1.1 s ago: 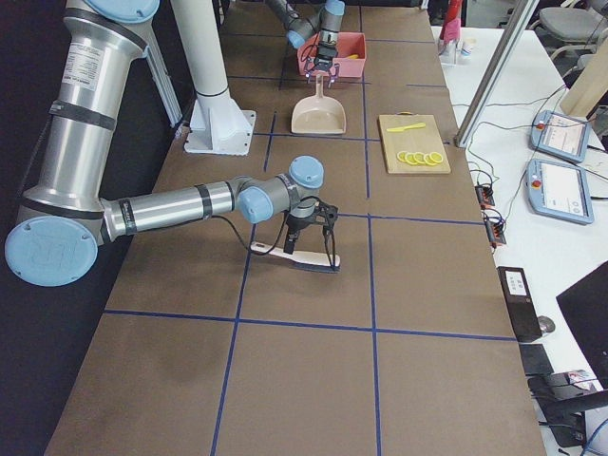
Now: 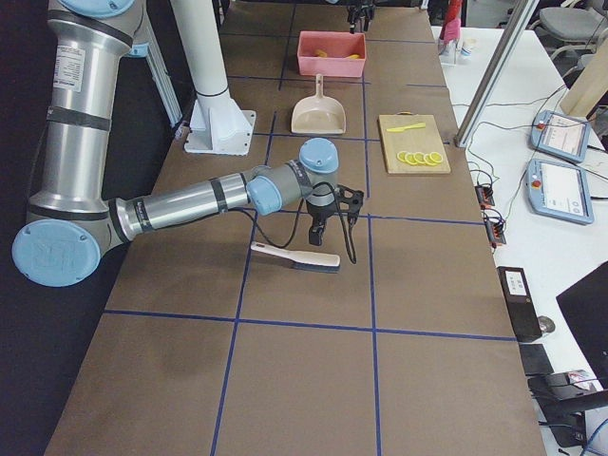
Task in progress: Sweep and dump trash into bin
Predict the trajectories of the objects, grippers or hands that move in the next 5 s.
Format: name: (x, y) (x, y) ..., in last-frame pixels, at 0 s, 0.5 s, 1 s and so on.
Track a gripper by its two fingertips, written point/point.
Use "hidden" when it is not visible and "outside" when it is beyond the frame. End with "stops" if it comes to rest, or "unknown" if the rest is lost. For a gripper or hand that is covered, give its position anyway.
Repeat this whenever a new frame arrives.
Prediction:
robot's left gripper: (368, 27)/(357, 31) (368, 8)/(363, 14) outside/(359, 3) (349, 1)/(349, 6) outside/(345, 5) outside outside/(346, 0) outside/(340, 3) stops
robot's right gripper: (329, 216)/(321, 242) (340, 220)/(333, 247) (346, 246)/(344, 275) (337, 276)/(338, 307) (338, 284)/(339, 317) (336, 288)/(336, 320) (335, 289)/(335, 322) (335, 289)/(334, 322) (333, 290)/(332, 323) (333, 292)/(330, 326) (329, 286)/(324, 321)

